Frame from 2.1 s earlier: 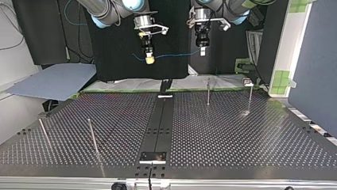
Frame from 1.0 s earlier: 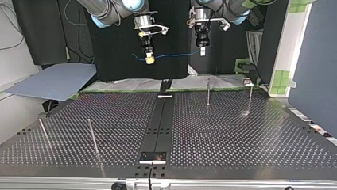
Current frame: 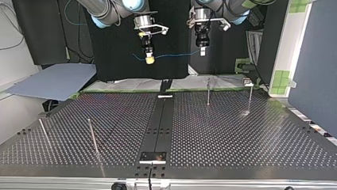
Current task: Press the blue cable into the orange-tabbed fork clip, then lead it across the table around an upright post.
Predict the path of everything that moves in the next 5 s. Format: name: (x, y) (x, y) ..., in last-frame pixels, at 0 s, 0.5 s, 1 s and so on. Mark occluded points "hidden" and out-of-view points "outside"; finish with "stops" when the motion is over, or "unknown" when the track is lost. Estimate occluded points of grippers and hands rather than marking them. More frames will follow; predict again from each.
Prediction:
blue cable: (174, 55) (174, 55) (174, 55) (174, 55) (174, 55) (175, 55) (178, 55) (180, 56) (180, 60) (180, 65) (182, 70)
robot's left gripper: (203, 55) (203, 55) (203, 55) (203, 55) (203, 55) (203, 55) (203, 55) (207, 52) (208, 52) (214, 60) (219, 64)
robot's right gripper: (151, 60) (151, 60) (151, 60) (151, 60) (151, 60) (151, 60) (151, 60) (160, 59) (161, 56) (152, 65) (144, 81)

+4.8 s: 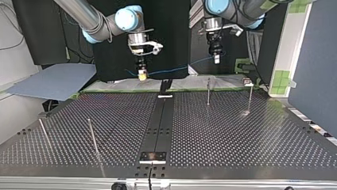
blue cable: (180, 68) (185, 73) (188, 71) (188, 68) (186, 71) (184, 74) (183, 76) (182, 78) (181, 78) (181, 79) (181, 82)
robot's left gripper: (217, 62) (223, 66) (223, 62) (226, 66) (222, 72) (219, 76) (218, 80) (218, 84) (217, 85) (220, 88) (221, 89)
robot's right gripper: (144, 76) (153, 78) (161, 72) (159, 71) (158, 74) (157, 76) (155, 78) (152, 79) (152, 79) (148, 84) (144, 88)

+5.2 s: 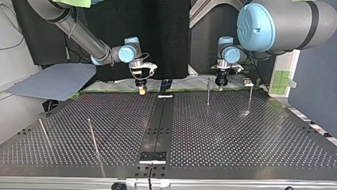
robot's left gripper: (221, 90) (223, 92) (220, 92) (219, 87) (218, 84) (218, 81) (217, 78) (216, 82) (215, 79) (213, 75) (213, 75)
robot's right gripper: (143, 90) (139, 96) (139, 95) (139, 95) (139, 95) (139, 95) (138, 95) (139, 98) (141, 97) stops

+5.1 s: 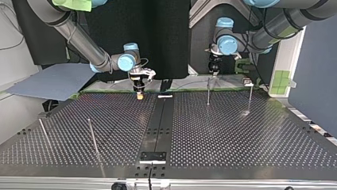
robot's left gripper: (213, 75) (213, 75) (206, 75) (201, 74) (200, 75) (199, 74) (199, 79) (196, 84) (196, 86) stops

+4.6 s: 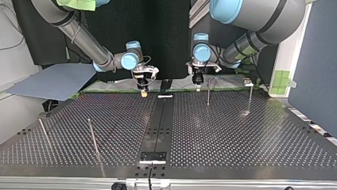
blue cable: (180, 87) (180, 87) (180, 87) (179, 88) (177, 90) (172, 94) (169, 98) (166, 102) (164, 107) (162, 112) (159, 118)
robot's left gripper: (198, 89) (196, 88) (196, 87) (191, 89) (182, 92) (179, 94) (176, 101) (169, 106) (168, 108) (168, 117) (167, 122)
robot's right gripper: (145, 93) (145, 93) (145, 93) (144, 94) (140, 100) (136, 109) (133, 112) (130, 117) (128, 121) (125, 127) (120, 133)

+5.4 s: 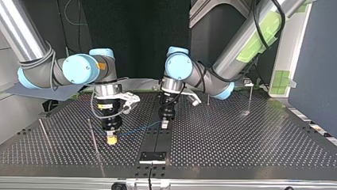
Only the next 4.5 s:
blue cable: (157, 122) (152, 129) (147, 135) (143, 142) (138, 146) (133, 149) (129, 141) (126, 134) (127, 128) (131, 123)
robot's left gripper: (165, 127) (159, 135) (154, 142) (147, 149) (142, 152) (134, 155) (125, 146) (121, 140) (119, 133) (122, 130)
robot's right gripper: (114, 138) (105, 140) (96, 142) (87, 147) (77, 147) (68, 147) (58, 147) (49, 145) (47, 140) (65, 127)

